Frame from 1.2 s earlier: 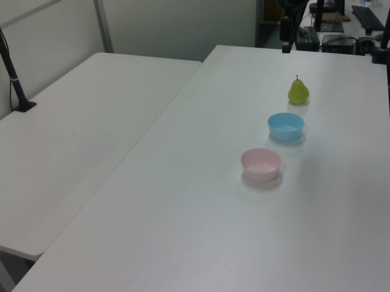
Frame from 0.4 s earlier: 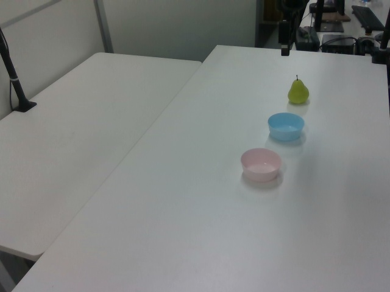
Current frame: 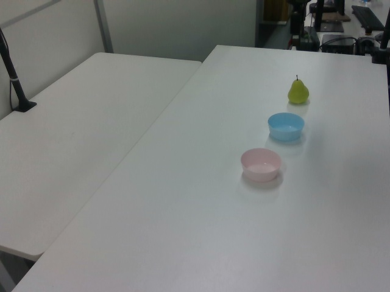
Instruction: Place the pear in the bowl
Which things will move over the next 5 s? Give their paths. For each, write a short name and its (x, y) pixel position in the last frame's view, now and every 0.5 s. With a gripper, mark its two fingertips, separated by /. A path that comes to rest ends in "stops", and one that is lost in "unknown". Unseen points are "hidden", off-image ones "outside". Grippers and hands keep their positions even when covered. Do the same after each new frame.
green pear: (299, 92) (299, 92) (299, 92) (299, 92) (298, 92) (298, 83) (297, 69) (283, 85) (270, 117) (263, 142) (261, 155)
gripper: (300, 35)/(296, 46) (309, 39)/(306, 50) (307, 61)/(304, 72) (304, 80)/(301, 92) (302, 88)/(300, 97) (302, 81)/(300, 90) (304, 61)/(302, 70) (286, 76)/(283, 87) (276, 112)/(274, 126) (266, 137)/(265, 152) (263, 148)/(261, 164)

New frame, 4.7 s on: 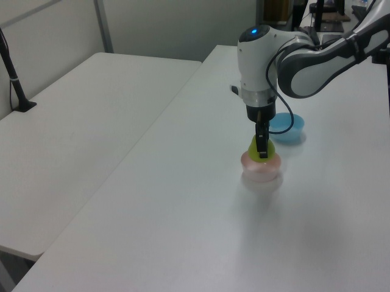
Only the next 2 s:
green pear: (261, 148) (260, 159) stops
gripper: (265, 142)/(264, 157) (263, 147)/(261, 165) (262, 132)/(259, 151) (281, 75)/(275, 92) (304, 40)/(298, 53)

